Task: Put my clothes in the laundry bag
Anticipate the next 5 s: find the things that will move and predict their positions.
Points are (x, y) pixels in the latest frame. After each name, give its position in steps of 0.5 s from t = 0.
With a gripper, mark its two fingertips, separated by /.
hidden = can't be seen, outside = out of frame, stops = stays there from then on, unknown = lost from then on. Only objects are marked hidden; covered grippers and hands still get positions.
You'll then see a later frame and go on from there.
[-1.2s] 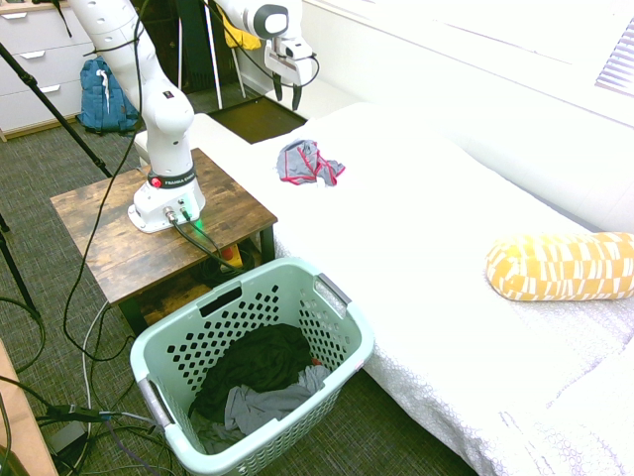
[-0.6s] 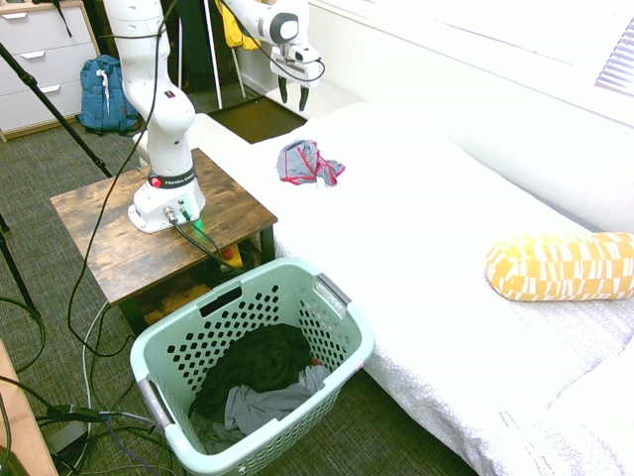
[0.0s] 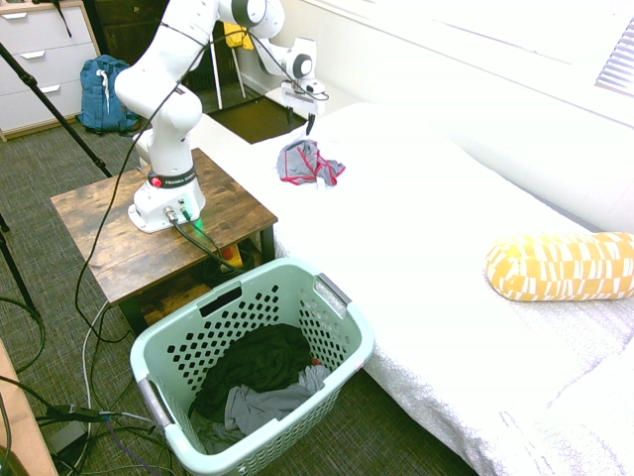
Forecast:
gray garment with red trim: (307, 165) (308, 165) (308, 166) (307, 167) (306, 166) (305, 160) (297, 155) (243, 174) (240, 251) (237, 328) (235, 395)
robot gripper: (289, 124)/(307, 135) (293, 149)/(309, 154) (295, 151)/(309, 157) (294, 152)/(303, 156) (292, 149)/(298, 152) (297, 123)/(303, 127) (293, 97)/(300, 102) (225, 125)/(229, 129) (230, 172)/(235, 178) (235, 220)/(240, 226) (240, 261)/(245, 268)

